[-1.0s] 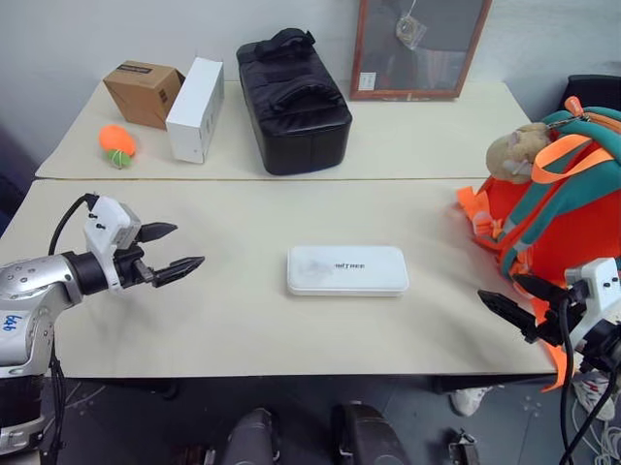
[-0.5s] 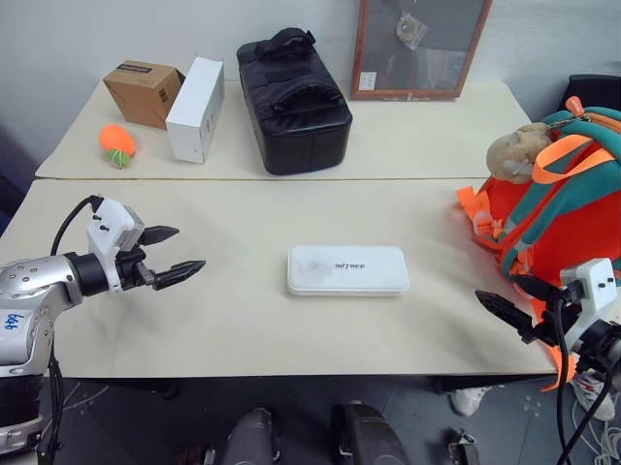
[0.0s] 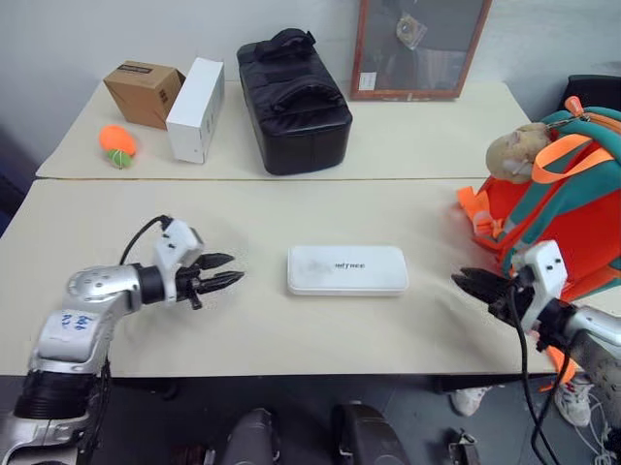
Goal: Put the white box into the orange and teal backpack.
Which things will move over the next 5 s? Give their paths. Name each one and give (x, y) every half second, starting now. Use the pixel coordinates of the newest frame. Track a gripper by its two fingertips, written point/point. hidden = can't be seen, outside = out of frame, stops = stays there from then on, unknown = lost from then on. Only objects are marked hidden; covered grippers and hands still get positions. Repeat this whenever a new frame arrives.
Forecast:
white rectangular box: (347, 270) (347, 270) (353, 270) (353, 270) (355, 264) (353, 258) (345, 229) (334, 195) (311, 174) (272, 158) (277, 158)
orange and teal backpack: (567, 206) (567, 206) (567, 206) (567, 206) (567, 206) (567, 206) (567, 205) (567, 203) (553, 201) (517, 203) (468, 213)
beige plush keychain: (517, 153) (517, 153) (517, 153) (517, 153) (517, 153) (517, 153) (518, 152) (520, 150) (505, 151) (456, 162) (413, 188)
left gripper: (235, 258)/(244, 274) (276, 257)/(278, 260) (288, 269)/(289, 271) (289, 266)/(292, 264) (335, 272)/(340, 265) (336, 265)/(341, 261) (326, 245)/(330, 239) (314, 219)/(319, 211) (295, 201)/(299, 193) (263, 187)/(266, 178) (263, 184)/(266, 181)
right gripper: (451, 276)/(460, 269) (420, 265)/(423, 263) (409, 264)/(411, 262) (410, 269)/(412, 266) (411, 270)/(413, 267) (408, 275)/(410, 272) (441, 249)/(448, 246) (480, 214)/(494, 210) (479, 193)/(495, 188) (445, 186)/(461, 181) (436, 220)/(447, 214)

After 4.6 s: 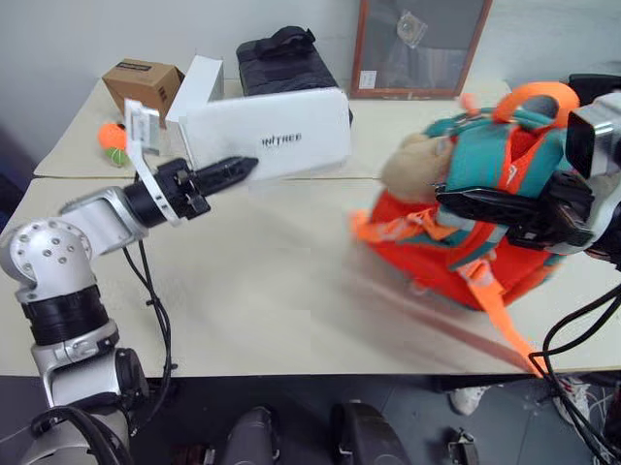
white rectangular box: (266, 139) (280, 163) (294, 188) (306, 207) hidden hidden hidden hidden hidden hidden hidden
orange and teal backpack: (478, 206) (465, 215) (452, 224) (440, 232) (435, 239) (427, 232) (423, 229) (421, 228) (420, 230) (422, 239) (423, 234)
beige plush keychain: (415, 168) (412, 192) (410, 217) (400, 237) (363, 238) (336, 216) (318, 199) (318, 206) (307, 221) (281, 257) (282, 243)
left gripper: (256, 171)/(259, 161) (264, 187)/(268, 186) (272, 204)/(276, 211) (301, 220)/(305, 234) (412, 228)/(415, 248) (309, 191)/(316, 257) (312, 174)/(322, 238) (312, 167)/(329, 217) (307, 197)/(322, 232) (275, 235)/(286, 259) (273, 222)/(286, 244)
right gripper: (436, 196)/(448, 191) (436, 226)/(446, 220) (436, 256)/(444, 250) (432, 282)/(438, 275) (407, 294)/(413, 287) (402, 288)/(408, 280) (400, 280)/(405, 274) (397, 276)/(402, 269) (407, 271)/(413, 265) (438, 269)/(443, 263) (435, 271)/(441, 264)

